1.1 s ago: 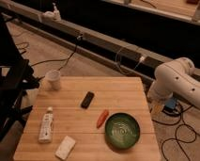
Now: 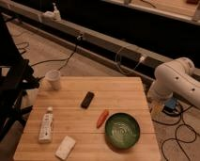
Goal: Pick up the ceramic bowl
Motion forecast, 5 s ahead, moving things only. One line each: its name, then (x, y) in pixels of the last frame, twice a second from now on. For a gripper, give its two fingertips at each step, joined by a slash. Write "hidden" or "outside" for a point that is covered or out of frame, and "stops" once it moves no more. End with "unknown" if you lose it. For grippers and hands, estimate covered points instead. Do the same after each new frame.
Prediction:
green ceramic bowl: (122, 131) (122, 131) (122, 131) (122, 131) (122, 131) (122, 131) (122, 131) (122, 131) (122, 131) (124, 126) (128, 115)
robot's right gripper: (154, 114)/(149, 95) (154, 114)/(149, 95) (154, 114)/(149, 95) (150, 118)/(142, 100) (152, 131)/(139, 114) (152, 134)/(139, 117) (151, 139)/(136, 123) (147, 144)/(132, 128) (143, 149)/(131, 137) (137, 138)/(135, 136) (139, 127)/(138, 125)

